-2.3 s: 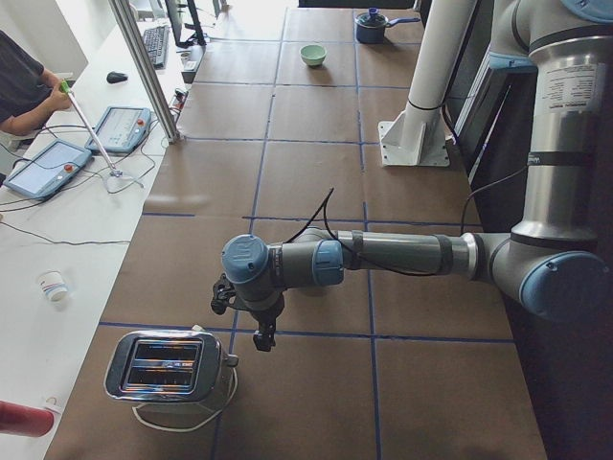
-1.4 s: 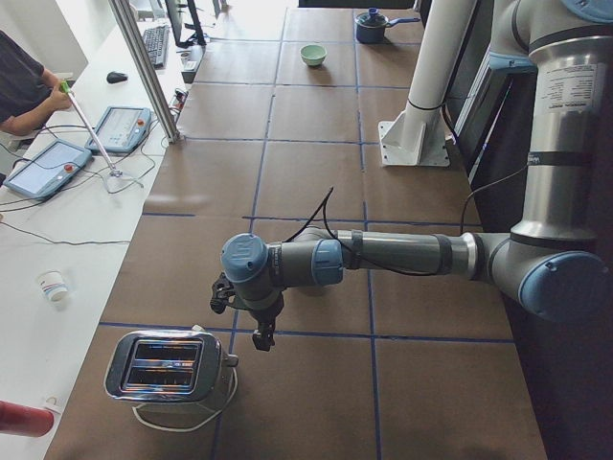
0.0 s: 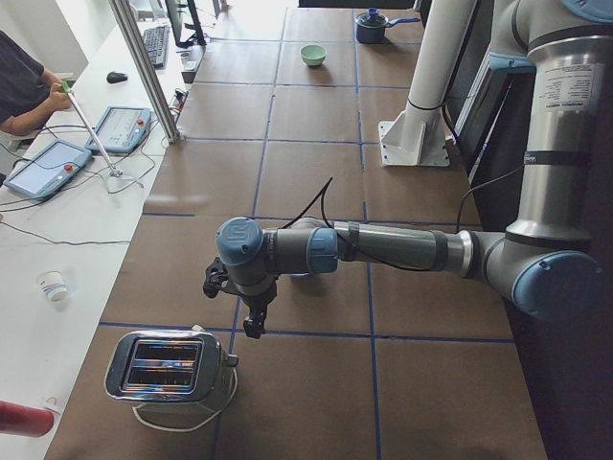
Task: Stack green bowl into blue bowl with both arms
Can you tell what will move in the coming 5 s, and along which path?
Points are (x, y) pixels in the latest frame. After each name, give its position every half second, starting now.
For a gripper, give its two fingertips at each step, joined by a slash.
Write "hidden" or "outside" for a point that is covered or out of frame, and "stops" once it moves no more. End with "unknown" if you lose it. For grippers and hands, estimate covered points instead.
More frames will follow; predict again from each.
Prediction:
blue bowl: (300, 260) (300, 260) (300, 260) (300, 260) (300, 260) (299, 256) (298, 252) (291, 210) (281, 150) (288, 137) (294, 132)
robot's left gripper: (263, 332)/(274, 298) (248, 304)/(261, 272) (263, 275)/(267, 244) (282, 280)/(283, 252) (288, 290)/(288, 264) (297, 286)/(297, 261) (298, 274)/(298, 272) (294, 231)/(294, 230) (288, 162)/(287, 161) (295, 141)/(295, 140) (299, 144)/(299, 142)

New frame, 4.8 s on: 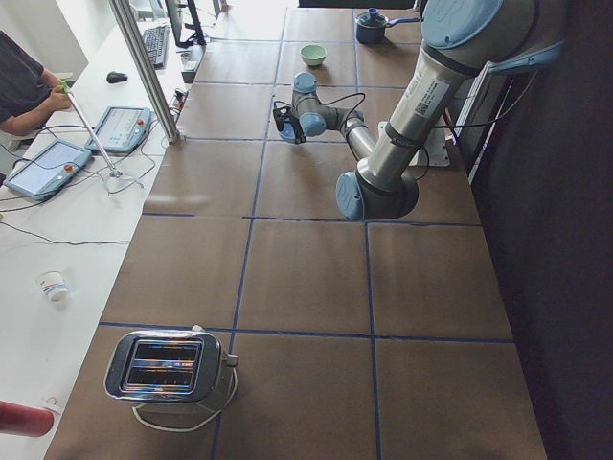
green bowl: (313, 56) (313, 56) (313, 56) (313, 56) (312, 55) (310, 54) (305, 56) (291, 68) (282, 81) (287, 101) (291, 118)
robot's left gripper: (298, 144)/(298, 143) (298, 145)/(297, 140) (295, 142)/(289, 123) (297, 140)/(295, 120) (296, 154)/(299, 134) (292, 161)/(295, 142) (294, 183)/(295, 164) (290, 201)/(292, 182) (277, 226)/(283, 206) (267, 245)/(275, 223) (266, 248)/(274, 226)
robot's right gripper: outside (295, 3)/outside (297, 19)/(299, 13) (304, 37)/(306, 31) (309, 48)/(311, 42) (311, 50)/(311, 48) (307, 48)/(307, 47) (290, 51)/(290, 51) (284, 82)/(285, 82) (292, 107)/(293, 106) (294, 111)/(294, 111)

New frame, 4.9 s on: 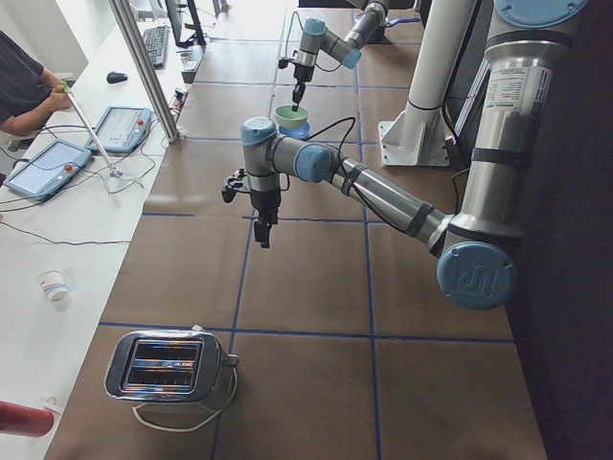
robot's left gripper: (266, 248)/(274, 226) (266, 248)/(274, 226) (267, 249)/(275, 228) (266, 252)/(274, 230) (260, 282)/(269, 255) (260, 331)/(268, 297) (269, 348)/(275, 312) (272, 351)/(278, 315) (273, 353)/(279, 317) stops
robot's right gripper: (294, 111)/(294, 110) (293, 112)/(294, 112) (288, 115)/(293, 110) (286, 103)/(292, 96) (284, 74)/(285, 64) (286, 44)/(284, 34) (293, 22)/(292, 15) (293, 11)/(294, 4) (306, 10)/(306, 3) stops

